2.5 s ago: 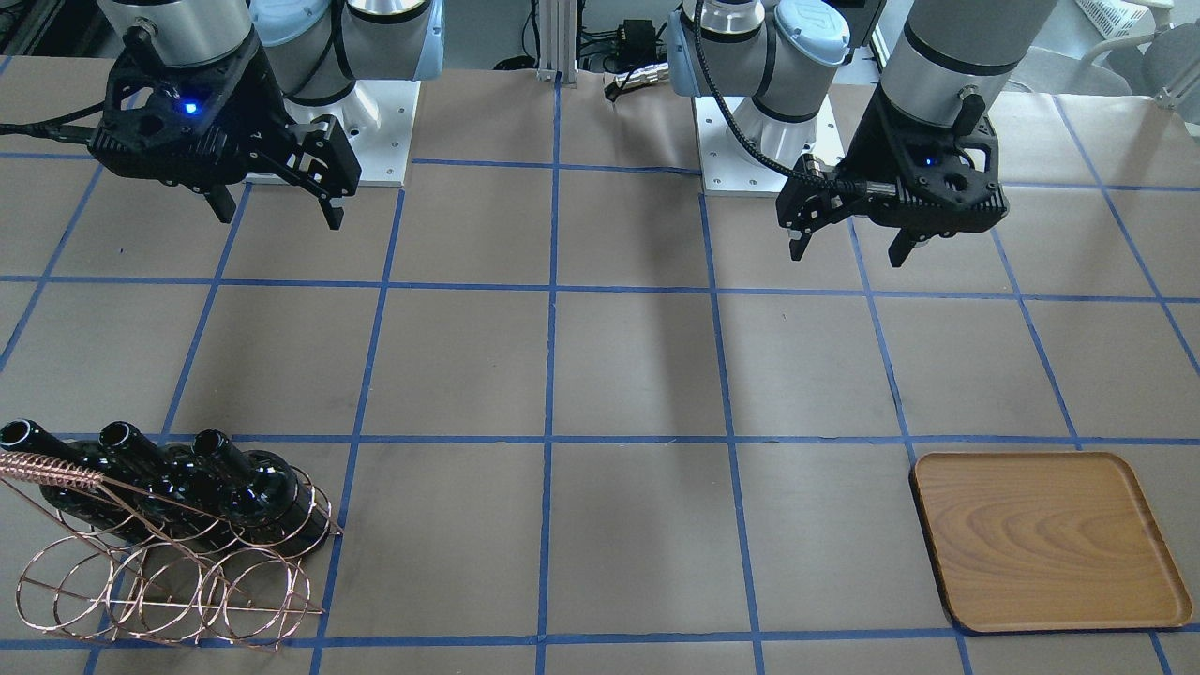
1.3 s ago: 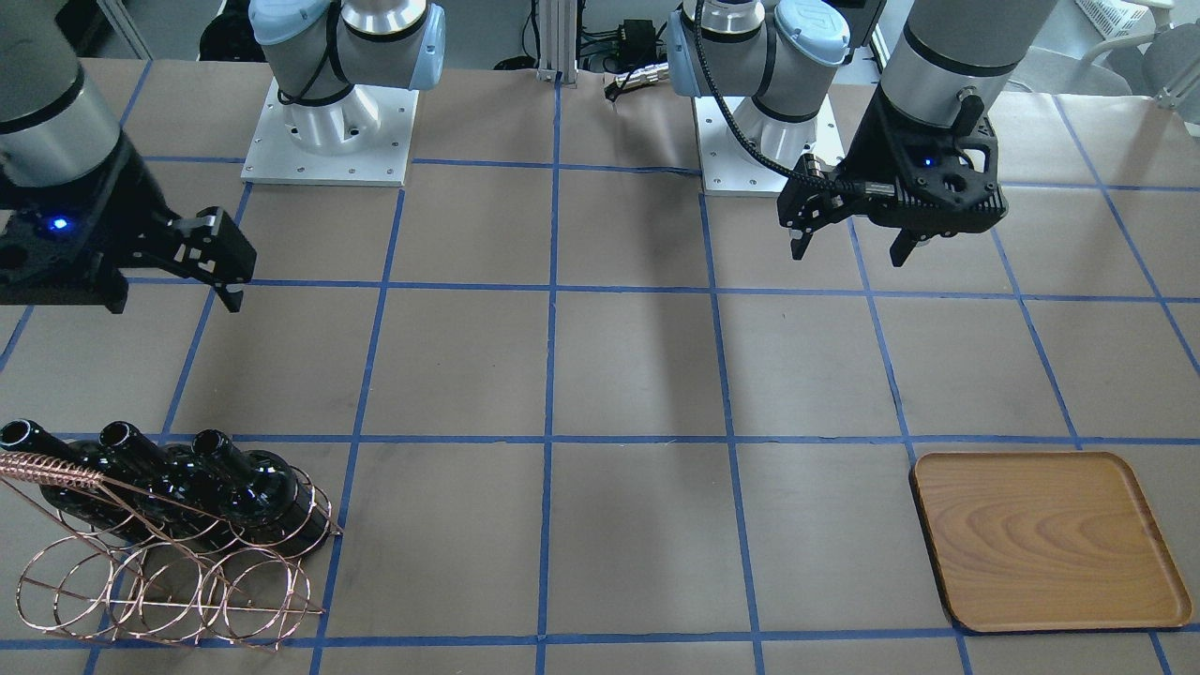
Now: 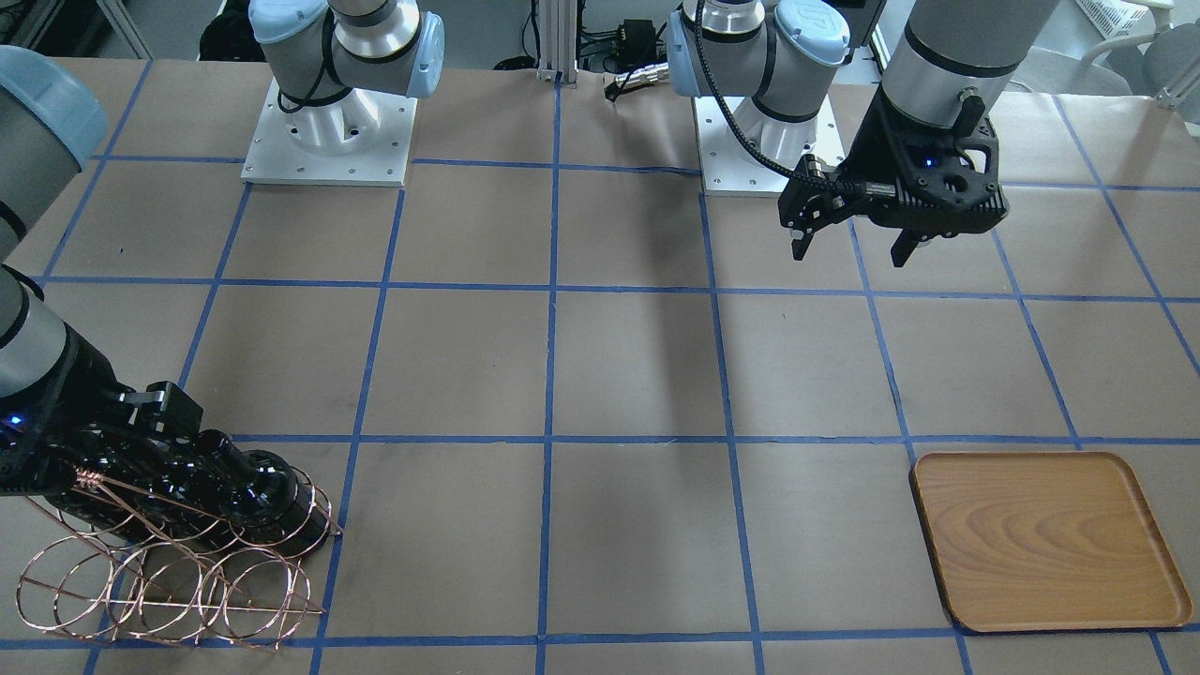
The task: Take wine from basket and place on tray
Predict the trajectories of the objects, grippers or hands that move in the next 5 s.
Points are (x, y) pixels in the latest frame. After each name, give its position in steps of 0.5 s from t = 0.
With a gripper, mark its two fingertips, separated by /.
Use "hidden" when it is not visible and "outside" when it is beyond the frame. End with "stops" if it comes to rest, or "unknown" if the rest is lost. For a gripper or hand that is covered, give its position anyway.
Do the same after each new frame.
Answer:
dark wine bottle: (172, 482) (157, 471) (141, 460) (160, 402) (249, 332) (400, 337) (494, 370) (549, 384) (574, 379) (598, 375) (600, 375)
robot's left gripper: (890, 262)/(800, 256) (890, 262)/(799, 256) (893, 262)/(802, 257) (939, 268)/(847, 264) (986, 269)/(896, 269) (1045, 277)/(955, 272) (1067, 280)/(979, 274) stops
robot's right gripper: (184, 444)/(92, 446) (156, 452)/(121, 451) (120, 441)/(84, 438) (72, 326)/(30, 321) (234, 262)/(198, 254) (395, 286)/(365, 277) (505, 330)/(478, 320) (578, 342)/(552, 331) (604, 332)/(579, 321) (608, 334)/(583, 322) (621, 341)/(578, 322)

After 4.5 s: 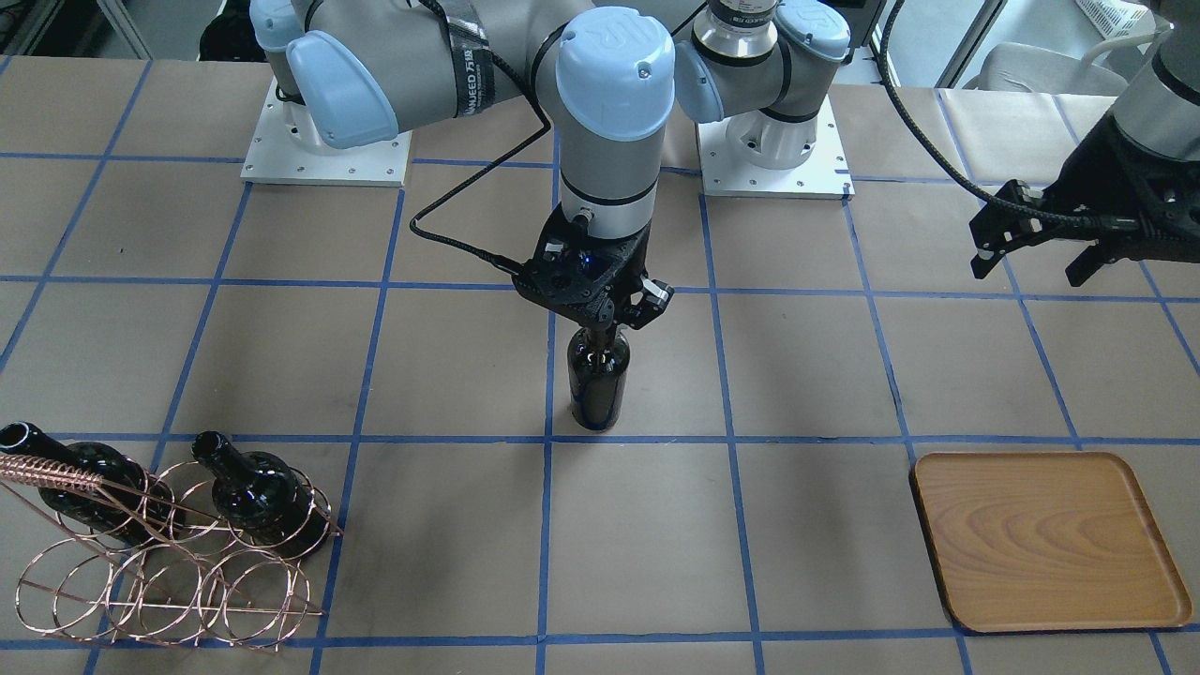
dark wine bottle: (598, 375) (600, 375) (601, 375) (602, 375) (602, 375) (602, 375) (602, 375) (602, 375) (618, 381) (658, 396) (699, 410)
robot's left gripper: (1067, 280)/(978, 274) (1064, 280)/(975, 274) (1052, 287)/(964, 279) (959, 286)/(866, 273) (822, 281)/(731, 269) (698, 294)/(611, 280) (640, 317)/(557, 307) (638, 335)/(561, 325) (636, 340)/(574, 331) (624, 338)/(596, 334) (664, 352)/(634, 350)
robot's right gripper: (608, 334)/(583, 322) (621, 341)/(578, 322) (631, 342)/(558, 310) (520, 309)/(433, 285) (337, 253)/(234, 248) (296, 243)/(190, 239) stops

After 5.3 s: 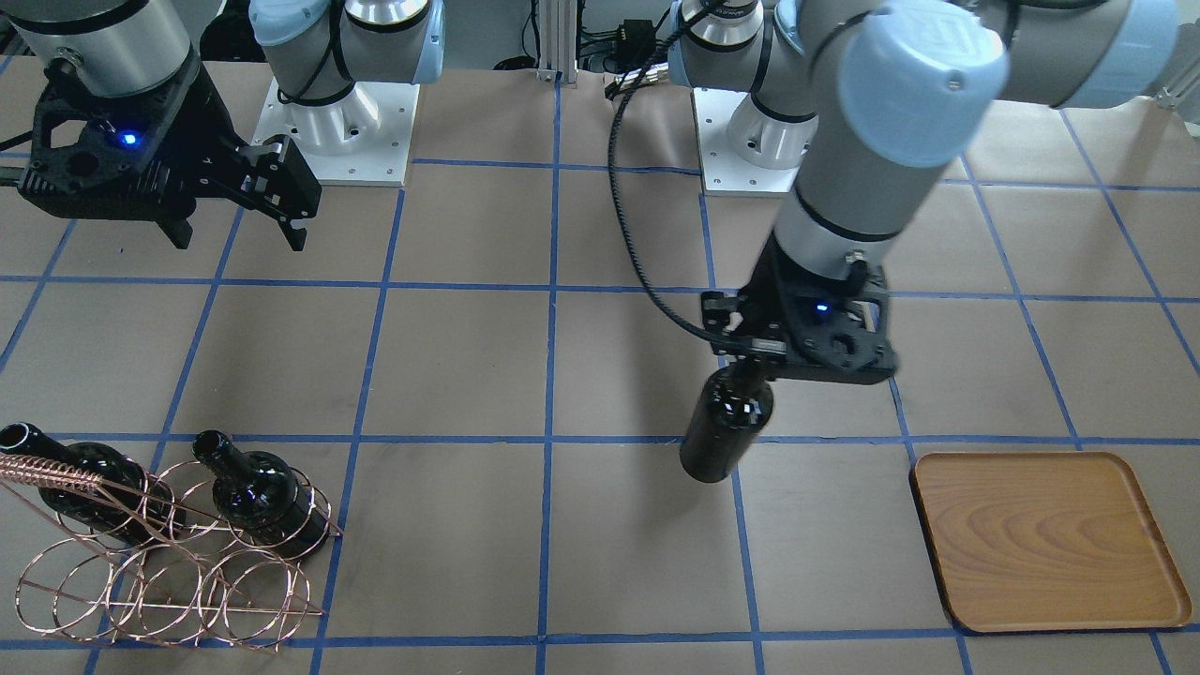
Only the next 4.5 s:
dark wine bottle: (726, 420) (905, 444) (1041, 469) (1084, 492) (1099, 505) (1097, 512) stops
robot's left gripper: (763, 372)/(731, 370) (990, 402)/(958, 400) (1135, 426)/(1102, 422) (1187, 455)/(1155, 451) (1183, 479)/(1152, 475) (1176, 485)/(1145, 481) outside/(1126, 429) (1173, 330)/(1077, 320) (995, 271)/(900, 272) (897, 256)/(801, 252)

